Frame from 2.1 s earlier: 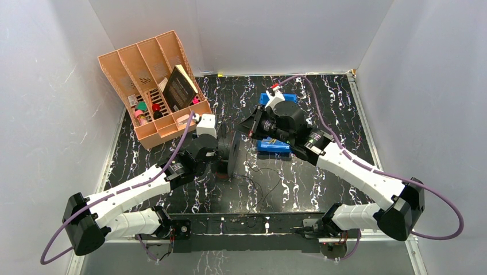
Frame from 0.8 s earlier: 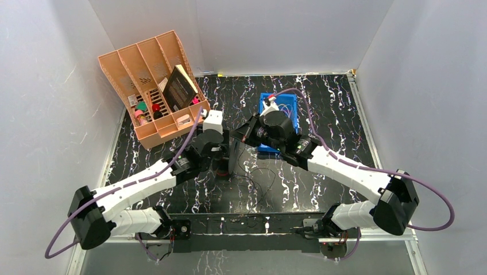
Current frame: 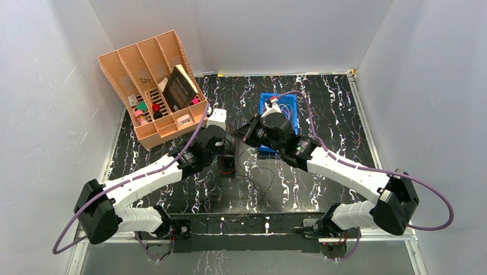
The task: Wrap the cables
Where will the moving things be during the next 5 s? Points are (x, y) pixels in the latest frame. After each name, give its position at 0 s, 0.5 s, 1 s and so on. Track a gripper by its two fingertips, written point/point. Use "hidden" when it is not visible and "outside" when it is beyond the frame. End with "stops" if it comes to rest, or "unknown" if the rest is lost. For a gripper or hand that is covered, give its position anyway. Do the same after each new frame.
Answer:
black cable spool: (227, 155) (226, 156) (226, 156) (226, 155) (224, 153) (220, 140) (215, 130) (211, 120) (211, 123) (211, 138) (214, 153)
thin dark red cable: (253, 177) (253, 177) (257, 180) (259, 181) (258, 181) (253, 181) (241, 178) (225, 174) (220, 172) (223, 176) (235, 177)
robot's left gripper: (219, 139)/(222, 139) (220, 141)/(221, 141) (216, 146)/(217, 146) (216, 146)/(217, 146) (211, 143)/(212, 144) (203, 132)/(204, 132) (197, 125)/(198, 125) (197, 118)/(198, 118) (199, 119)/(200, 119) (204, 130)/(205, 130) (208, 140)/(209, 140)
robot's right gripper: (232, 133)/(232, 133) (234, 133)/(234, 133) (244, 130)/(244, 130) (252, 134)/(252, 134) (256, 151)/(260, 150) (249, 162)/(252, 162) (237, 175)/(237, 175) (221, 188)/(221, 188) (215, 193)/(215, 193) (218, 170)/(218, 170) (237, 145)/(237, 145)

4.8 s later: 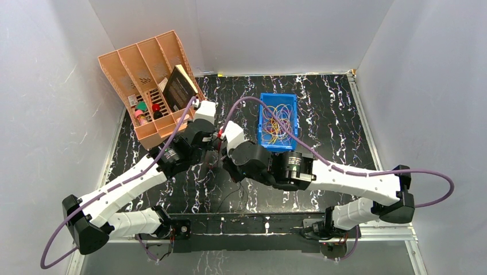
black cable spool: (212, 150) (218, 157) (223, 153) (219, 137) (210, 118) (207, 120) (211, 139) (216, 154) (220, 156) (221, 153) (217, 147)
thin dark red cable: (228, 182) (245, 169) (251, 165) (247, 171) (230, 170) (224, 165) (231, 160) (241, 156) (251, 158) (253, 161) (247, 162)
robot's left gripper: (206, 133)/(207, 133) (208, 142)/(209, 143) (210, 149)/(211, 149) (209, 142)/(210, 142) (199, 125)/(200, 125) (194, 115)/(195, 115) (195, 122)/(197, 122) (205, 137)/(206, 137) (208, 149)/(209, 150) (209, 147)/(210, 148) (203, 141)/(204, 142)
robot's right gripper: (223, 165)/(223, 165) (246, 137)/(246, 137) (270, 134)/(270, 134) (267, 154)/(267, 154) (252, 170)/(252, 170) (230, 186)/(230, 186) (222, 173)/(222, 173) (230, 139)/(230, 139) (258, 120)/(258, 120) (271, 137)/(271, 137) (258, 155)/(258, 155)

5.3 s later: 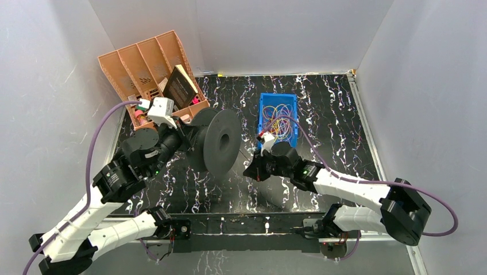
black cable spool: (214, 141) (214, 132) (211, 128) (211, 136) (210, 148) (209, 158) (208, 158) stops
thin dark red cable: (243, 161) (235, 164) (225, 167) (223, 169) (225, 174) (230, 183) (229, 186) (227, 187) stops
robot's left gripper: (197, 124)/(198, 124) (197, 115)/(199, 115) (194, 114)/(196, 114) (197, 118)/(198, 118) (203, 132)/(204, 132) (204, 138)/(205, 138) (202, 137)/(203, 138) stops
robot's right gripper: (244, 172)/(244, 172) (236, 186)/(236, 186) (224, 195)/(224, 195) (214, 187)/(214, 187) (221, 162)/(221, 161) (239, 164)/(243, 161) (250, 187)/(262, 179) (247, 195)/(258, 185) (246, 205)/(256, 194) (247, 211)/(255, 202) (250, 216)/(253, 211)

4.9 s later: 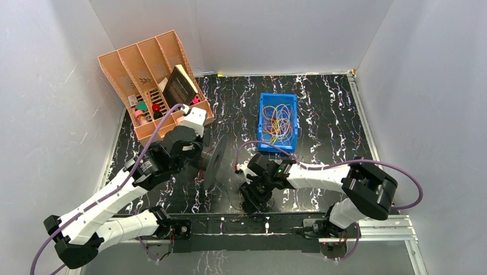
black cable spool: (205, 160) (205, 161) (203, 162) (207, 163) (213, 167) (218, 169) (221, 167) (222, 162) (222, 156) (224, 155) (225, 153)
thin dark red cable: (224, 187) (223, 187) (217, 183) (218, 178) (221, 172) (223, 167) (225, 165) (225, 163) (224, 159) stops
robot's left gripper: (200, 139)/(201, 140) (200, 140)/(201, 140) (199, 138)/(200, 139) (200, 140)/(201, 140) (205, 145)/(206, 145) (211, 150)/(211, 151) (216, 150)/(217, 151) (213, 145)/(214, 146) (210, 139)/(211, 140) (212, 138)/(213, 138) (214, 137)/(215, 137)
robot's right gripper: (248, 213)/(254, 206) (253, 216)/(253, 216) (240, 205)/(240, 205) (230, 196)/(230, 196) (238, 155)/(238, 155) (259, 137)/(259, 137) (260, 153)/(260, 153) (262, 169)/(263, 169) (258, 171)/(260, 171) (252, 172)/(257, 171) (250, 172)/(255, 171)

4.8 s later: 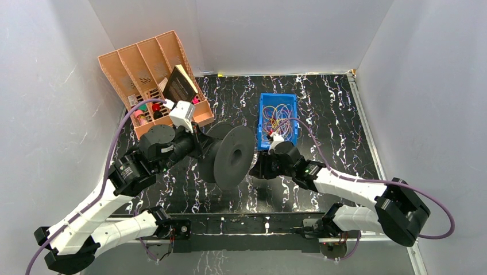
black cable spool: (226, 155) (224, 151) (221, 145) (218, 146) (217, 154) (214, 163) (213, 171) (212, 175) (214, 168) (217, 161) (219, 154)
thin dark red cable: (226, 157) (225, 155) (221, 153) (219, 155) (217, 161) (215, 167) (213, 173) (211, 177) (213, 171) (215, 164) (218, 158)
robot's left gripper: (213, 137)/(214, 137) (212, 134)/(213, 135) (205, 126)/(206, 126) (205, 125)/(206, 125) (210, 134)/(211, 135) (212, 142)/(213, 142) (212, 152)/(213, 153) (213, 154)/(214, 154) (212, 145)/(213, 145) (212, 134)/(213, 135) (213, 131)/(214, 131)
robot's right gripper: (250, 172)/(255, 171) (255, 174)/(255, 174) (248, 189)/(248, 189) (226, 193)/(226, 193) (221, 179)/(221, 179) (228, 160)/(228, 160) (235, 150)/(235, 150) (239, 159)/(243, 157) (244, 172)/(251, 170) (245, 176)/(254, 173) (244, 182)/(253, 179)

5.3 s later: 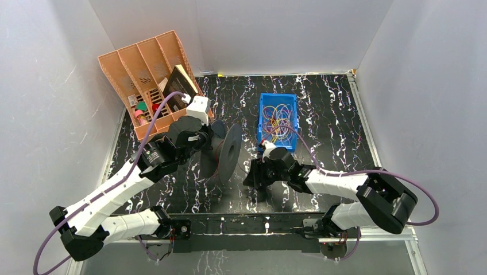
black cable spool: (221, 151) (221, 150) (221, 148) (221, 150) (223, 154) (223, 165) (224, 169) (227, 174) (223, 181) (218, 185) (217, 179)
thin dark red cable: (219, 155) (219, 154) (220, 154) (221, 156) (222, 160) (223, 167) (224, 168) (227, 171) (222, 178) (217, 182) (216, 177)
robot's left gripper: (213, 131)/(214, 131) (211, 129)/(212, 129) (211, 128)/(212, 128) (206, 124)/(207, 124) (214, 132)/(215, 132) (221, 141)/(222, 142) (227, 151)/(228, 152) (232, 157)/(232, 158) (227, 167)/(228, 168) (224, 169)/(224, 170) (219, 150)/(220, 151)
robot's right gripper: (243, 182)/(253, 179) (245, 184)/(250, 182) (245, 185)/(245, 185) (234, 197)/(234, 197) (225, 179)/(225, 179) (232, 166)/(232, 166) (238, 166)/(238, 166) (246, 165)/(246, 165) (259, 159)/(259, 159) (260, 165)/(260, 165) (261, 158)/(261, 158)

